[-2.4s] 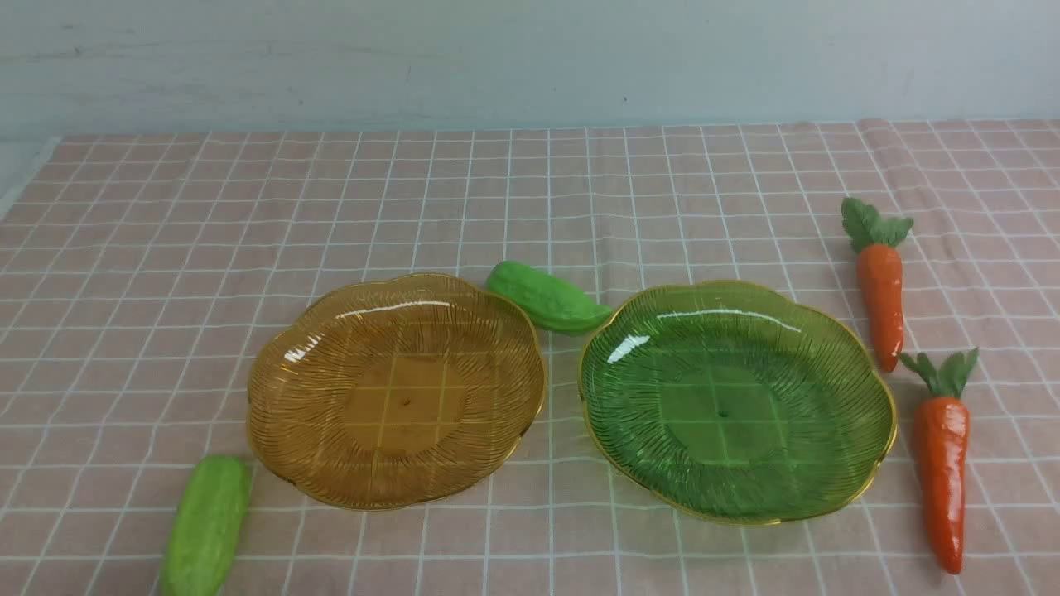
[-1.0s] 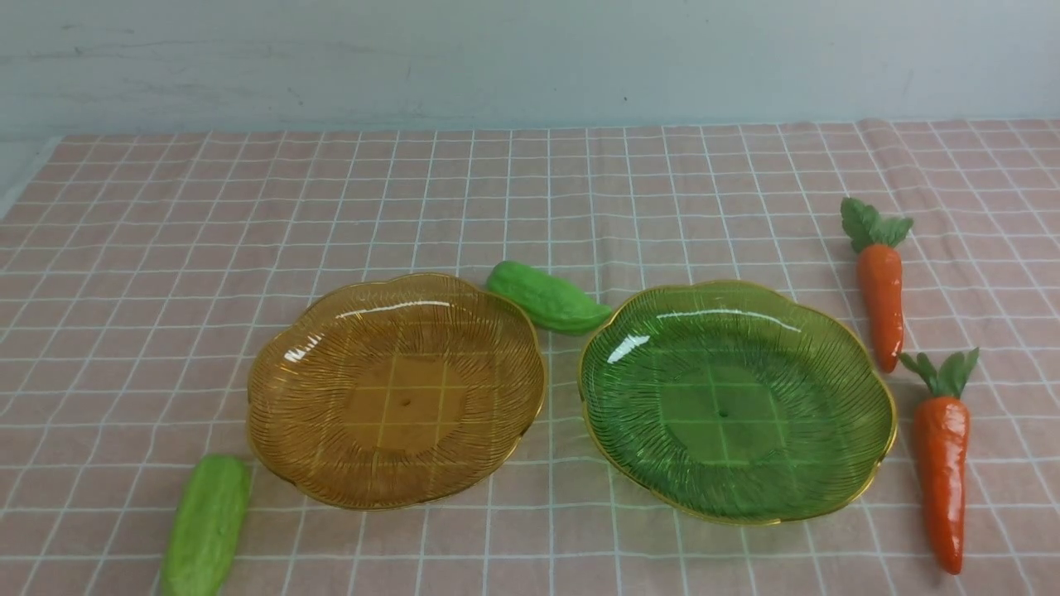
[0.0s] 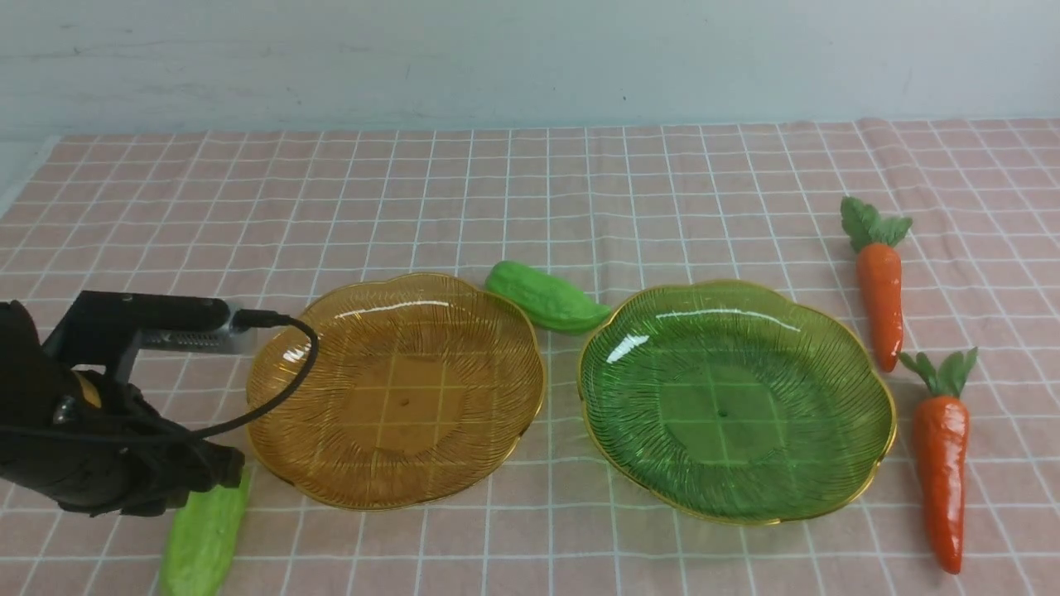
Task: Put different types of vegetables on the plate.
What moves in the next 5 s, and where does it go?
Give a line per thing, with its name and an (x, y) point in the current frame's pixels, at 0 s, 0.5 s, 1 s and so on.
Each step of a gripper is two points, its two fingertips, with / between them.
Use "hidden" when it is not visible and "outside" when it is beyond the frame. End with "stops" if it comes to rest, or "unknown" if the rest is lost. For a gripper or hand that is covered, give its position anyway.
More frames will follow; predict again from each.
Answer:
light green gourd: (207, 528) (186, 529) (189, 517) (291, 453) (354, 408) (358, 394) (361, 380) stops
light green gourd: (547, 296) (547, 296) (547, 296) (547, 296) (547, 296) (547, 296) (547, 296) (546, 297) (546, 299) (545, 301) (551, 267)
orange carrot with leaves: (942, 457) (942, 457) (942, 457) (942, 457) (911, 448) (831, 425) (752, 402) (721, 392) stops
robot's left gripper: (169, 502)/(255, 505) (182, 541)/(232, 538) (201, 381)/(252, 376) (330, 377)/(380, 379) (342, 341)/(411, 336) (493, 172)/(494, 172) (529, 263)/(578, 250) (515, 288)/(571, 269) (524, 291)/(578, 271) (531, 297)/(584, 279) (559, 248)/(591, 241)
robot's right gripper: (1035, 425)/(1035, 425) outside (1047, 362)/(1050, 362) (931, 408)/(994, 418) (932, 435)/(976, 441) (838, 279)/(880, 283) (730, 375)/(778, 373) (725, 389)/(785, 385) (726, 390)/(785, 384) (725, 388)/(785, 382) (752, 356)/(812, 348)

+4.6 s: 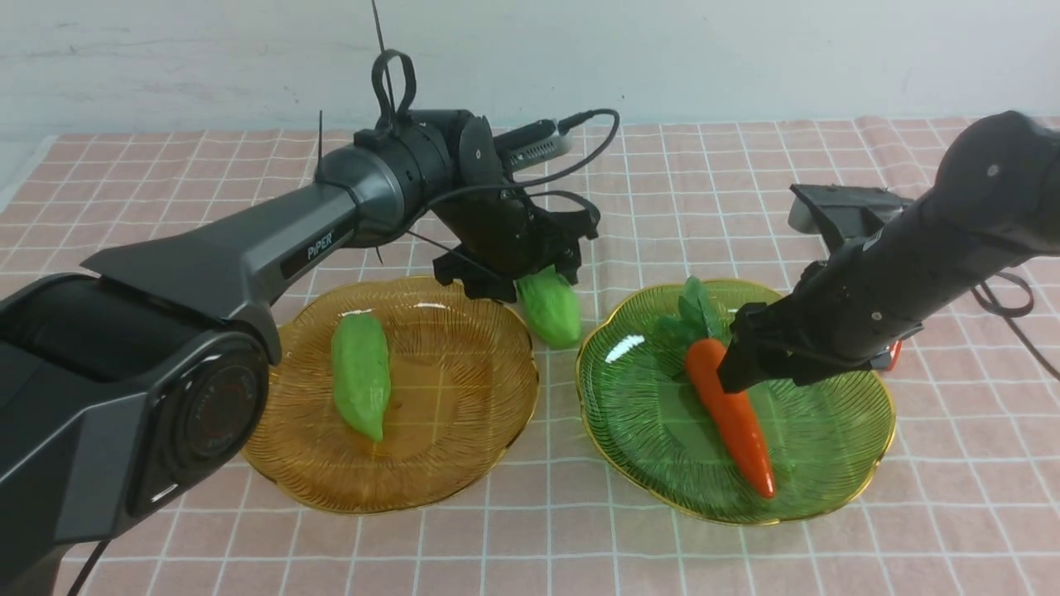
light green gourd: (545, 301) (552, 259) (494, 218) (419, 309) (413, 352) (426, 406) (414, 387) stops
orange carrot with leaves: (879, 281) (879, 281) (879, 281) (879, 281) (906, 250) (927, 172) (783, 341) (772, 374) stops
robot's left gripper: (534, 299)/(586, 284) (550, 201)/(584, 198) (454, 202)/(492, 209) (410, 339)/(448, 347) (416, 341)/(456, 347) (387, 333)/(459, 346) (314, 115)/(314, 115) outside outside outside outside
robot's right gripper: (725, 388)/(785, 382) (787, 301)/(851, 296) (911, 242)/(982, 250) (868, 304)/(926, 310) (900, 270)/(929, 272) (893, 238)/(924, 242) (795, 382)/(861, 380) (911, 317)/(961, 312) outside outside outside

